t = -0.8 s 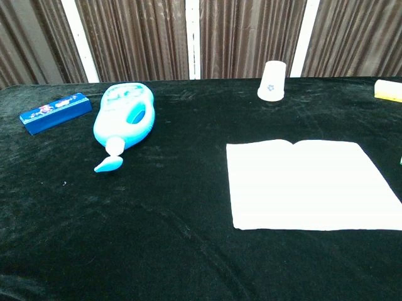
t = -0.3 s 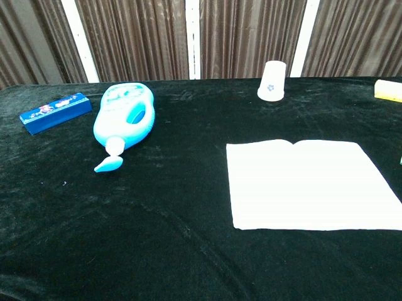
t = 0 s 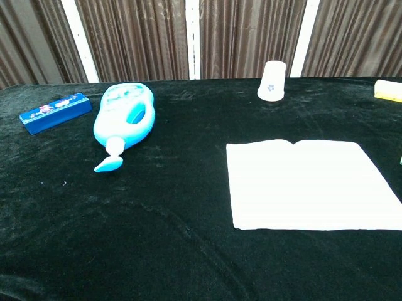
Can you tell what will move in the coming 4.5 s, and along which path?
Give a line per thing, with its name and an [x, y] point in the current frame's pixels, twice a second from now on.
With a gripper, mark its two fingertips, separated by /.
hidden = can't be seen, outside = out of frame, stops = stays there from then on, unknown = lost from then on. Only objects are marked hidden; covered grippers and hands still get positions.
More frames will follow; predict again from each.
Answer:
white book: [307, 185] [307, 185] [307, 185] [307, 184] [306, 184] [308, 177] [312, 166] [331, 155] [347, 159] [347, 167]
robot gripper with orange fingertips: outside [321, 124]/[358, 198] [275, 153]/[299, 223] [262, 163]/[276, 228] [259, 168]/[270, 232] [262, 156]/[269, 215] [272, 138]/[274, 190] [313, 104]/[307, 159] [367, 82]/[359, 148] [394, 83]/[388, 150]

